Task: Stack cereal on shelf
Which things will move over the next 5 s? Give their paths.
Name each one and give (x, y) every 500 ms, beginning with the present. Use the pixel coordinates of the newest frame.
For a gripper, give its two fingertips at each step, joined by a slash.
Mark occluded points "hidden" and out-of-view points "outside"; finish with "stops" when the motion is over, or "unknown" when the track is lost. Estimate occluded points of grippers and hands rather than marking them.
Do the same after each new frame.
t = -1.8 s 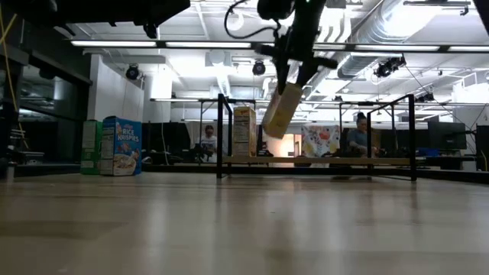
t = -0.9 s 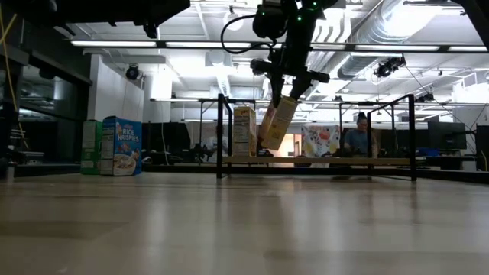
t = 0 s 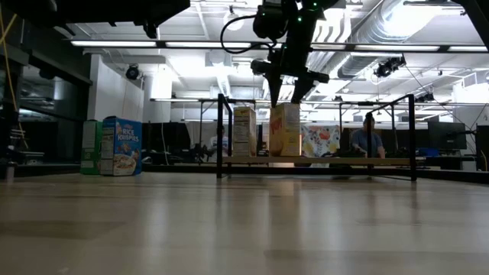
yellow Corn Pops box: (284, 130) (284, 130) (285, 130) (285, 130) (285, 130) (286, 130) (287, 129) (287, 129) (285, 129) (274, 128) (255, 128)
robot's right gripper: (274, 108)/(290, 110) (268, 103)/(284, 106) (301, 76)/(313, 76) (310, 116)/(310, 116) (302, 119)/(302, 119) (295, 117)/(295, 117) (274, 123)/(274, 123) (318, 117)/(318, 117) (307, 130)/(307, 130) (292, 125)/(292, 125) (274, 133)/(274, 133)

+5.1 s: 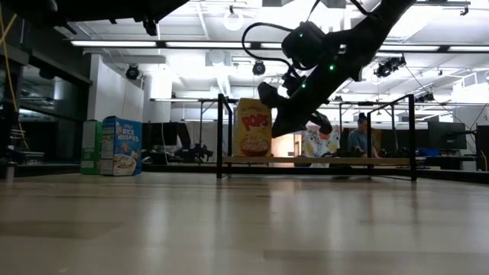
robot's left gripper: outside outside (191, 2)/(191, 2) (191, 1)/(191, 1) (191, 2)/(191, 2) (191, 2)/(191, 2) (183, 58)/(183, 58) (201, 106)/(201, 106) (213, 131)/(213, 131) (216, 129)/(216, 129) (220, 123)/(220, 123)
robot's right gripper: (271, 136)/(271, 136) (282, 102)/(282, 102) (249, 103)/(249, 103) (251, 116)/(251, 116) (253, 119)/(253, 119) (256, 118)/(256, 118) (258, 100)/(258, 100) (257, 100)/(257, 100) (251, 109)/(251, 109) stops

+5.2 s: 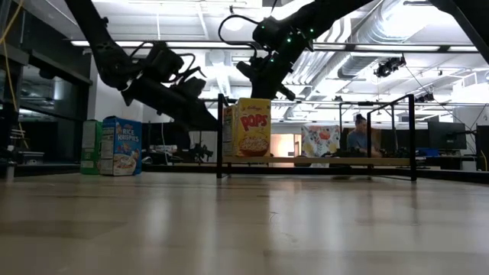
robot's left gripper: (222, 129)/(222, 129) (228, 131)/(228, 131) (226, 132)/(226, 132) (225, 133)/(225, 133) (219, 130)/(219, 130) (225, 131)/(225, 131) (230, 128)/(230, 128) (215, 128)/(215, 128) (202, 92)/(202, 92) (207, 44)/(207, 44) (207, 37)/(207, 37)
robot's right gripper: (250, 110)/(250, 110) (254, 114)/(254, 114) (253, 114)/(253, 114) (258, 117)/(258, 117) (261, 104)/(261, 104) (261, 104)/(261, 104) (260, 104)/(260, 104) (283, 97)/(283, 97) (300, 89)/(300, 89) (300, 66)/(300, 66) outside

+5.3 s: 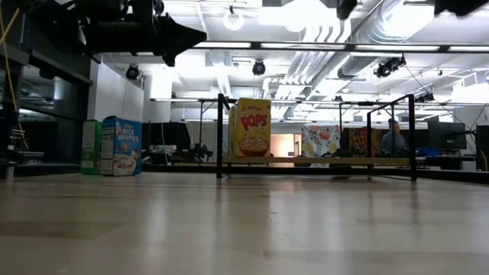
green Apple Jacks box: hidden hidden hidden hidden hidden hidden hidden (452, 66) (351, 55) (298, 86) (293, 117)
robot's right gripper: outside outside outside outside outside outside outside outside (320, 20)/(319, 18) (297, 83)/(297, 81) (295, 107)/(295, 105)

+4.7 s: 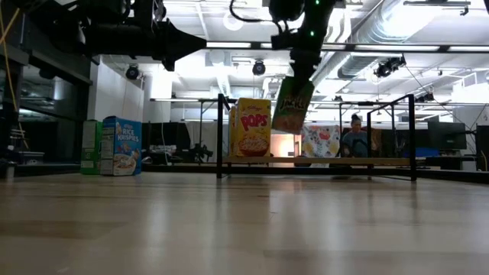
green Apple Jacks box: (293, 105) (292, 122) (291, 131) stops
robot's left gripper: (207, 44)/(207, 44) (207, 43)/(207, 43) (207, 43)/(207, 43) (207, 44)/(207, 44) (207, 40)/(207, 40) (207, 40)/(207, 40) (207, 40)/(207, 40) (207, 42)/(207, 42) (207, 42)/(207, 42) (210, 58)/(214, 51) (161, 64)/(175, 62)
robot's right gripper: (294, 95)/(294, 94) (291, 109)/(292, 106) (284, 107)/(287, 104) (290, 84)/(292, 85) (297, 106)/(297, 106) (298, 119)/(298, 119) (301, 123)/(301, 123) (294, 89)/(294, 89) (310, 47)/(310, 47) (309, 33)/(309, 33) (309, 32)/(309, 32)

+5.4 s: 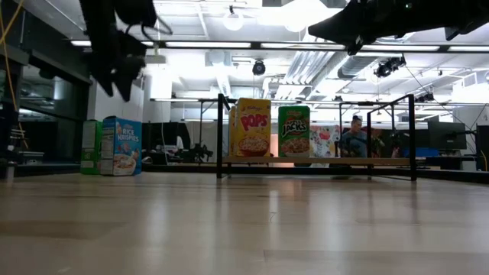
green Apple Jacks box: (98, 147) (98, 147) (98, 148) (99, 147) (105, 138) (143, 109) (204, 65) (264, 21) (286, 69) (288, 97) (290, 125)
robot's left gripper: (111, 95)/(126, 100) (99, 114)/(116, 121) (95, 121)/(113, 128) (96, 130)/(112, 137) (100, 131)/(109, 135) (127, 83)/(136, 85) (183, 15)/(190, 9) (254, 11)/(260, 7) (286, 60)/(291, 60) (295, 97)/(299, 100) (284, 107)/(288, 111)
robot's right gripper: (309, 30)/(309, 30) (309, 32)/(309, 32) (309, 34)/(309, 34) (309, 35)/(309, 35) (309, 35)/(309, 35) (309, 35)/(309, 35) (309, 35)/(309, 35) outside outside stops

